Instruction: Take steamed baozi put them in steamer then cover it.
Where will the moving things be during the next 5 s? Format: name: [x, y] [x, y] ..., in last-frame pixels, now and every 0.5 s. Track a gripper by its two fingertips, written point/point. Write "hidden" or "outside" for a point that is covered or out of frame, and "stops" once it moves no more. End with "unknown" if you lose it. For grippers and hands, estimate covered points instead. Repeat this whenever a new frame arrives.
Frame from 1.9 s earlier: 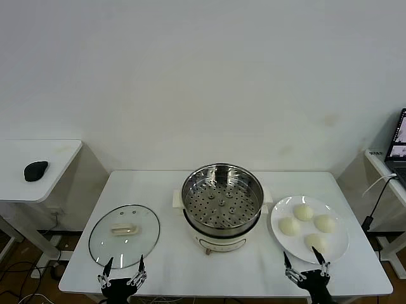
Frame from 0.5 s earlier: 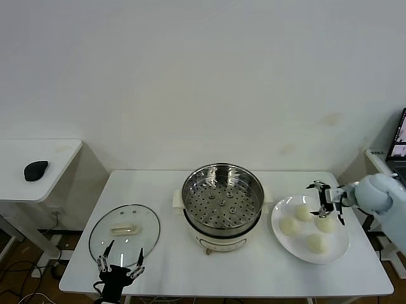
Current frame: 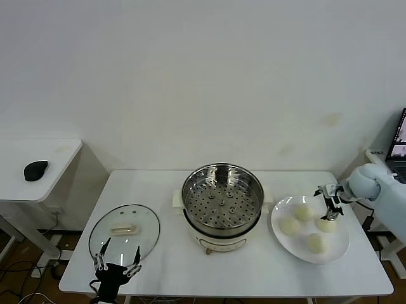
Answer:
white baozi: [303, 212] [303, 212] [303, 212] [304, 208] [297, 175] [254, 161] [226, 171] [219, 182] stops
robot's left gripper: [111, 240]/[139, 248] [110, 240]/[138, 248] [111, 240]/[139, 248] [109, 240]/[137, 248] [110, 237]/[138, 245] [105, 233]/[134, 241] [100, 232]/[129, 239] [99, 233]/[128, 240] [100, 233]/[129, 240] [101, 230]/[130, 238] [101, 228]/[130, 236]
robot's right gripper: [316, 200]/[322, 221] [307, 204]/[312, 224] [305, 206]/[309, 222] [307, 204]/[310, 217] [298, 165]/[302, 178] [245, 155]/[254, 168] [218, 171]/[232, 178] [214, 182]/[227, 186] [212, 179]/[232, 185] [232, 156]/[250, 172] [284, 170]/[294, 195]

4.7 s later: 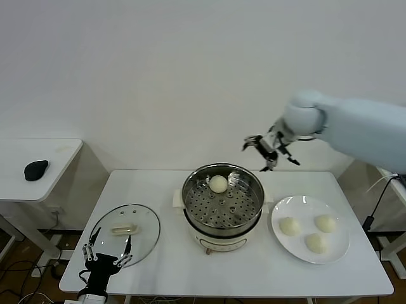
white baozi: [289, 226] [289, 226] [289, 226] [289, 226] [289, 226] [288, 218] [285, 178] [253, 177] [214, 186] [209, 191] [204, 196]
robot's left gripper: [101, 229]/[130, 237] [100, 228]/[130, 235] [96, 228]/[126, 235] [94, 230]/[124, 236] [94, 229]/[123, 236] [95, 228]/[124, 235] [100, 224]/[129, 232] [98, 221]/[127, 229] [94, 220]/[124, 227] stops
robot's right gripper: [254, 154]/[269, 175] [295, 186]/[304, 211] [303, 205]/[310, 228] [296, 214]/[303, 236] [289, 219]/[294, 237] [291, 218]/[294, 231] [290, 173]/[293, 188] [242, 161]/[244, 177] [216, 182]/[218, 197] [204, 192]/[205, 207] [208, 184]/[210, 207]

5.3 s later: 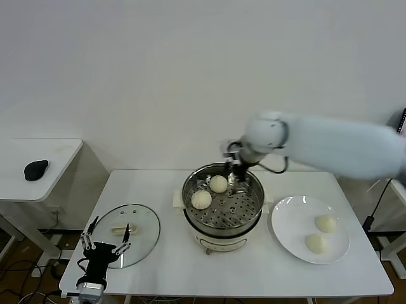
white baozi: [316, 243] [316, 243] [316, 243] [316, 243] [316, 243] [318, 235] [303, 191] [255, 180] [227, 196] [220, 215] [221, 219]
robot's left gripper: [98, 218]/[128, 226] [102, 220]/[132, 228] [98, 223]/[128, 230] [93, 223]/[124, 230] [92, 225]/[123, 231] [91, 224]/[122, 231] [92, 221]/[122, 228] [90, 221]/[121, 227] stops
robot's right gripper: [233, 172]/[238, 196] [294, 187]/[302, 212] [326, 221]/[335, 247] [321, 231]/[329, 255] [317, 236]/[323, 256] [318, 232]/[323, 248] [307, 186]/[310, 202] [252, 169]/[259, 186] [224, 193]/[237, 205] [214, 213]/[231, 220] [214, 218]/[234, 224]

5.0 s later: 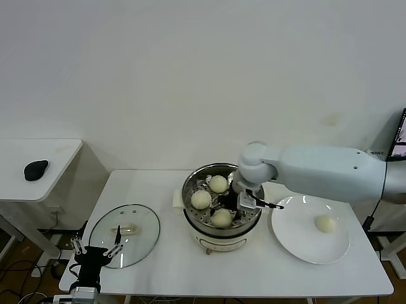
white baozi: [325, 223] [325, 223] [325, 223] [325, 223] [325, 223] [325, 223] [325, 220] [321, 210] [284, 195] [248, 181] [241, 194]
robot's left gripper: [88, 222]/[119, 227] [85, 218]/[117, 223] [90, 213]/[122, 220] [91, 214]/[122, 221] [89, 215]/[120, 223] [86, 217]/[117, 224] [87, 218]/[118, 225] [87, 216]/[118, 223] [89, 213]/[120, 221] [89, 212]/[120, 220] [86, 212]/[117, 219]
robot's right gripper: [214, 218]/[234, 224] [216, 194]/[240, 205] [263, 168]/[277, 190] [318, 190]/[323, 214] [337, 206]/[341, 230] [330, 213]/[334, 234] [328, 218]/[330, 233] [330, 206]/[331, 220] [298, 168]/[298, 185] [255, 172]/[255, 189] [243, 189]/[244, 205]

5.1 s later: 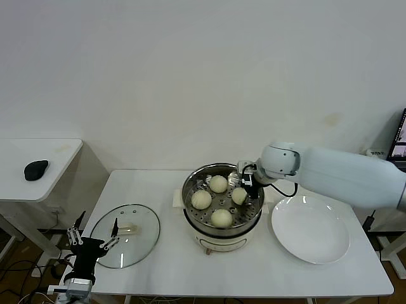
glass lid with cream handle: [124, 236] [124, 236] [124, 236] [124, 236] [124, 236] [124, 236] [124, 236] [124, 236] [124, 236] [121, 234] [110, 222]
robot's left gripper: [86, 213]/[117, 219] [86, 213]/[118, 220] [88, 212]/[120, 219] [92, 215]/[123, 222] [97, 215]/[125, 224] [105, 229]/[118, 243] [111, 223]/[117, 238] [118, 215]/[122, 229] [120, 208]/[124, 221] [123, 212]/[124, 217] [114, 208]/[115, 209]
robot's right gripper: [244, 190]/[244, 206] [243, 187]/[244, 210] [247, 175]/[244, 199] [250, 149]/[234, 171] [300, 171]/[274, 182] [370, 204]/[337, 204] outside/[371, 222] outside/[378, 232] outside/[375, 236] outside/[374, 237] [403, 239]/[366, 235]

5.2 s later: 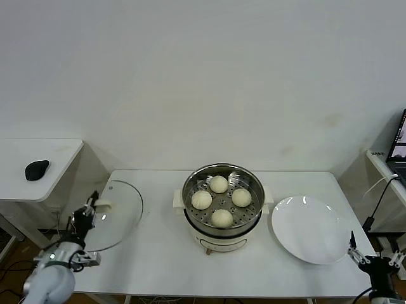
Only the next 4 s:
glass lid with cream handle: [104, 215] [138, 207] [172, 198] [206, 190] [217, 194] [224, 196] stops
robot's left gripper: [104, 200]/[105, 201] [109, 174]/[110, 176] [160, 165]/[161, 167] [200, 164]/[200, 166] [221, 168]/[221, 170] [226, 172]/[226, 174] [227, 173]/[227, 174] [222, 168]/[222, 179] [194, 177]/[207, 198]
robot's right gripper: [396, 238]/[360, 234] [380, 238]/[345, 235] [361, 238]/[329, 236] [356, 239]/[325, 237] [355, 240]/[323, 238] [353, 240]/[322, 239] [352, 240]/[321, 239] [350, 240]/[319, 239] [348, 241]/[317, 240]

